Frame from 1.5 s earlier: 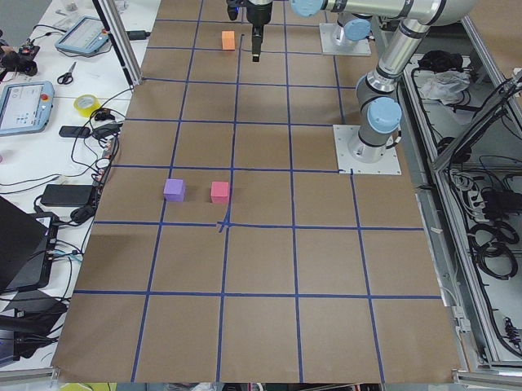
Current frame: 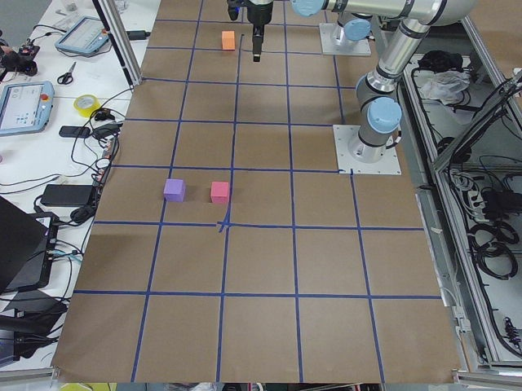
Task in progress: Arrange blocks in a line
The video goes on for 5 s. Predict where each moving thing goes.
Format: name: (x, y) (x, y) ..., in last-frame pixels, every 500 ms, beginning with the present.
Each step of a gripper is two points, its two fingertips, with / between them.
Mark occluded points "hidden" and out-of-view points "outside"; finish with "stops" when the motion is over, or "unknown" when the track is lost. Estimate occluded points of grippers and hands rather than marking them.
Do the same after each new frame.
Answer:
orange block: (228, 40) (228, 40) (228, 40) (228, 40) (228, 40) (228, 40) (227, 40) (225, 39) (222, 42) (220, 54) (220, 74)
robot's right gripper: outside outside (252, 3)/outside (234, 20)/(235, 9) (229, 35)/(230, 25) (228, 44)/(229, 34) (228, 49)/(229, 39) (223, 46)/(224, 39) (219, 47)/(220, 41) (218, 61)/(219, 54) (218, 81)/(219, 73)

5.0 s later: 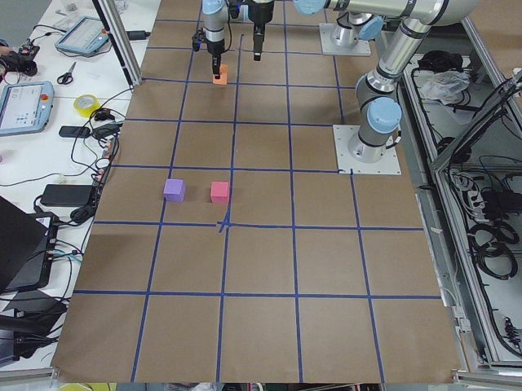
robot's left gripper: (257, 61)/(258, 45) (257, 61)/(258, 46) (257, 61)/(258, 46) (256, 62)/(257, 46) (248, 64)/(251, 48) (234, 63)/(237, 45) (220, 72)/(222, 55) (214, 79)/(215, 64) (214, 82)/(217, 70) (214, 88)/(218, 77) (216, 91)/(219, 79)
robot's right gripper: (218, 81)/(219, 73) (218, 89)/(219, 81) (217, 90)/(218, 80) (217, 78)/(218, 66) (228, 35)/(230, 23) (247, 12)/(247, 1) (253, 5)/outside stops

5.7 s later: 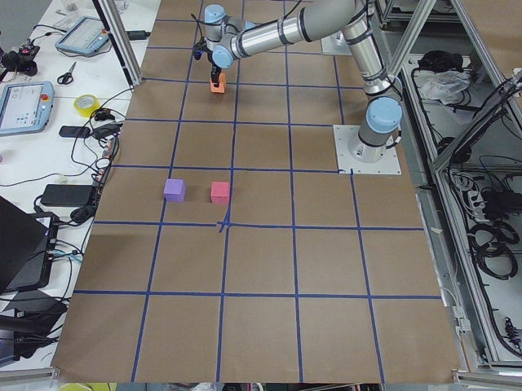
orange block: (218, 82) (207, 105) (196, 129) (192, 153) (195, 177) (195, 182) (194, 184) (194, 187) stops
robot's left gripper: (216, 88)/(218, 81) (202, 94)/(203, 86) (190, 127)/(191, 117) (187, 164)/(188, 153) (193, 187)/(194, 175) (193, 191)/(195, 179) (192, 190)/(193, 179) (191, 192)/(194, 180) (192, 196)/(194, 184) stops

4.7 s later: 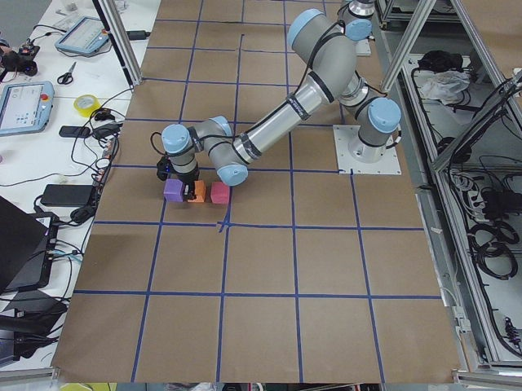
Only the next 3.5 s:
robot's left gripper: (194, 198)/(196, 187) (192, 199)/(195, 182) (192, 192)/(196, 172) (210, 153)/(214, 132) (233, 112)/(236, 91) (241, 66)/(243, 50) (250, 46)/(251, 30) (253, 46)/(254, 30)
robot's right gripper: (253, 2)/outside (253, 2)/outside (253, 2)/outside (253, 2)/outside outside outside outside outside

